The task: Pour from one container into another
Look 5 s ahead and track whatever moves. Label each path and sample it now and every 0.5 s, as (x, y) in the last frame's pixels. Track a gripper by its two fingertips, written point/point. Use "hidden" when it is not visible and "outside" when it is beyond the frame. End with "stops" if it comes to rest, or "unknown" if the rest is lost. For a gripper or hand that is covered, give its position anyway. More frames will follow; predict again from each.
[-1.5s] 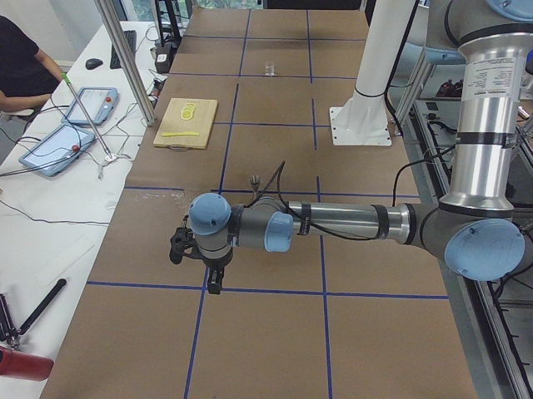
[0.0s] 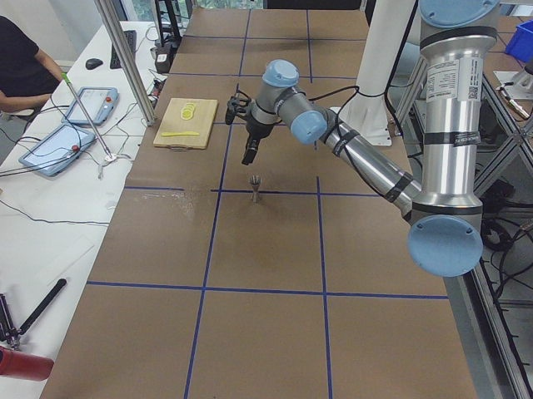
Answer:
steel jigger: (255, 188) (255, 188) (255, 188) (255, 188) (255, 188) (255, 188) (255, 188) (255, 188) (254, 187) (252, 184) (248, 173)
robot's left gripper: (245, 165)/(250, 144) (270, 174)/(271, 154) (283, 190)/(279, 172) (271, 197)/(267, 179) (265, 199)/(262, 182) (262, 201)/(259, 184) (259, 200)/(256, 184) (256, 199)/(254, 185) (252, 198)/(250, 186) (248, 191)/(247, 187) (241, 175)/(241, 171)
robot's right gripper: (255, 7)/(255, 2) (252, 7)/(254, 4) (257, 9)/(259, 5) (270, 15)/(272, 10) (276, 23)/(278, 16) (277, 34)/(280, 27) (278, 40)/(280, 31) (279, 41)/(281, 32) (280, 43)/(282, 34) (280, 44)/(282, 34) (280, 49)/(282, 40)

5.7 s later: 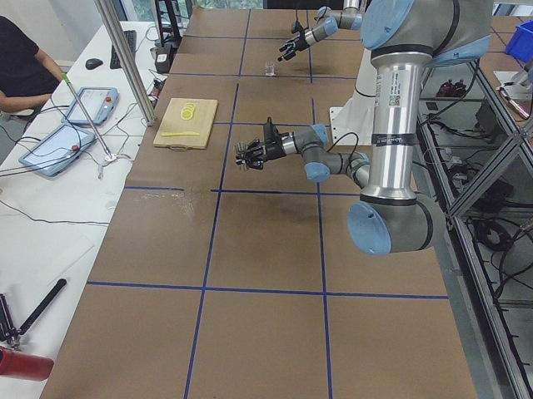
steel jigger: (242, 156) (241, 158) (241, 159) (240, 159) (240, 159) (240, 159) (240, 158) (241, 151) (246, 131) (251, 111) (260, 104)
small clear glass beaker: (270, 69) (270, 69) (270, 69) (270, 69) (270, 69) (270, 68) (268, 66) (266, 65) (262, 64) (257, 64) (258, 62)
robot's left gripper: (236, 163)/(236, 159) (236, 164)/(236, 161) (235, 165)/(235, 162) (235, 166)/(235, 163) (234, 167)/(235, 163) (234, 166)/(235, 162) (234, 164)/(234, 160) (234, 159)/(235, 155) (237, 136)/(238, 133) (245, 117)/(247, 114) (257, 108)/(260, 106)
robot's right gripper: (279, 64)/(280, 56) (276, 71)/(278, 62) (275, 75)/(277, 65) (270, 77)/(272, 68) (267, 79)/(269, 69) (267, 80)/(268, 72) (265, 77)/(265, 71) (263, 73)/(263, 68) (260, 72)/(258, 66) (255, 74)/(252, 68) (255, 74)/(252, 67)

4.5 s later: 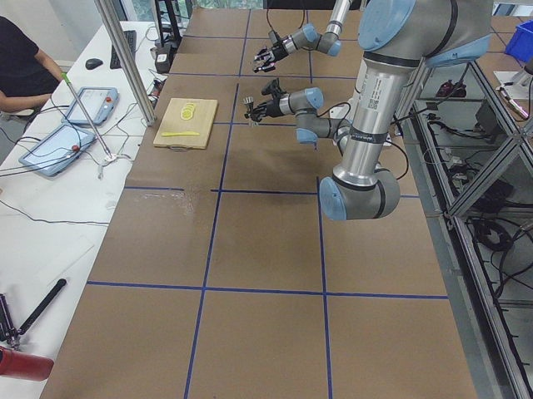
steel jigger: (251, 111) (260, 104) (263, 100) (264, 97) (264, 94) stops
robot's left gripper: (245, 117)/(247, 115) (256, 108)/(259, 106) (260, 102)/(263, 100) (260, 101)/(263, 99) (260, 97)/(263, 95) stops

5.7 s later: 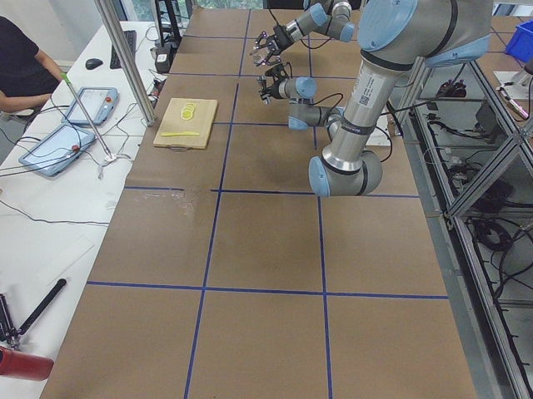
steel jigger: (265, 91) (258, 95) (252, 100) (245, 109) (238, 134) (235, 156) (244, 171) (252, 185) (257, 185) stops
small clear glass beaker: (259, 57) (259, 52) (260, 46) (260, 41) (261, 40) (262, 39) (263, 40) (264, 41) (267, 44) (269, 49) (270, 50)
robot's left gripper: (260, 94)/(263, 92) (259, 96)/(262, 94) (252, 97)/(255, 95) (239, 113)/(242, 110) (232, 140)/(234, 137) (228, 165)/(229, 160) (238, 184)/(238, 179) (247, 191)/(247, 187) (251, 191)/(251, 187) stops
robot's right gripper: (257, 68)/(251, 58) (256, 58)/(251, 49) (255, 51)/(252, 43) (258, 52)/(258, 46) (258, 49)/(259, 44) (259, 51)/(261, 47) (260, 53)/(262, 50) (261, 52)/(262, 48) (264, 54)/(265, 50) (266, 59)/(267, 54) (267, 60)/(268, 55)

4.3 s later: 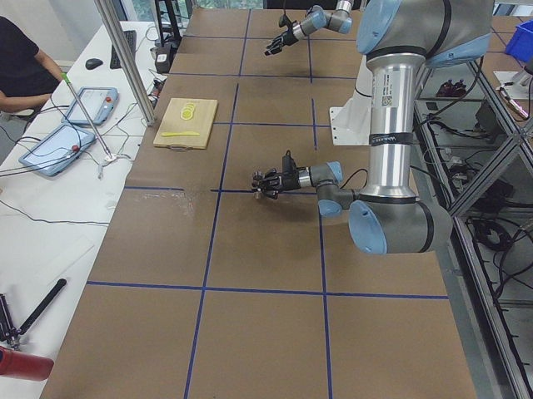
small clear glass beaker: (269, 48) (270, 49) (271, 50) (272, 51) (272, 52) (273, 54) (275, 56) (277, 59) (278, 62) (279, 65) (279, 67)
robot's left gripper: (252, 190)/(252, 186) (252, 190)/(253, 186) (253, 190)/(254, 186) (254, 191)/(255, 185) (256, 195)/(257, 181) (262, 198)/(265, 180) (275, 197)/(279, 179) (289, 193)/(294, 175) (292, 190)/(297, 171) stops
robot's right gripper: (266, 58)/(267, 53) (267, 60)/(268, 55) (268, 61)/(269, 56) (268, 61)/(269, 56) (268, 62)/(269, 57) (269, 63)/(270, 58) (271, 66)/(272, 61) (273, 69)/(274, 64) (274, 71)/(275, 66) (275, 74)/(276, 69) (275, 75)/(276, 71)

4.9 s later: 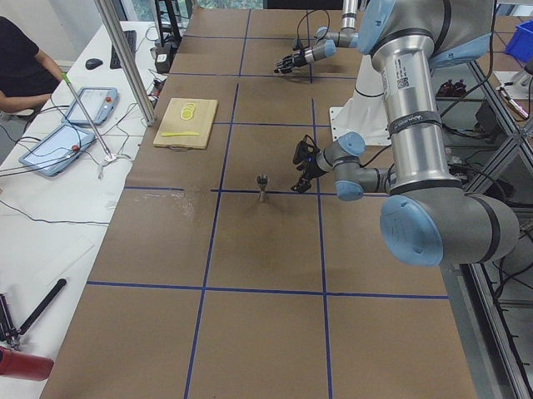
robot's left gripper: (292, 189)/(298, 171) (292, 189)/(298, 170) (292, 189)/(298, 171) (292, 189)/(297, 170) (292, 185)/(298, 166) (299, 171)/(304, 152) (299, 153)/(305, 135) (272, 127)/(281, 112) (246, 121)/(259, 108) (195, 152)/(212, 136) (189, 217)/(207, 194)
robot's right gripper: (275, 75)/(276, 71) (275, 75)/(276, 70) (275, 76)/(276, 70) (275, 76)/(276, 69) (276, 75)/(278, 66) (283, 73)/(284, 64) (298, 70)/(298, 61) (307, 58)/(307, 47) (289, 43)/(289, 33) (263, 24)/(261, 15) (259, 11)/(257, 4)

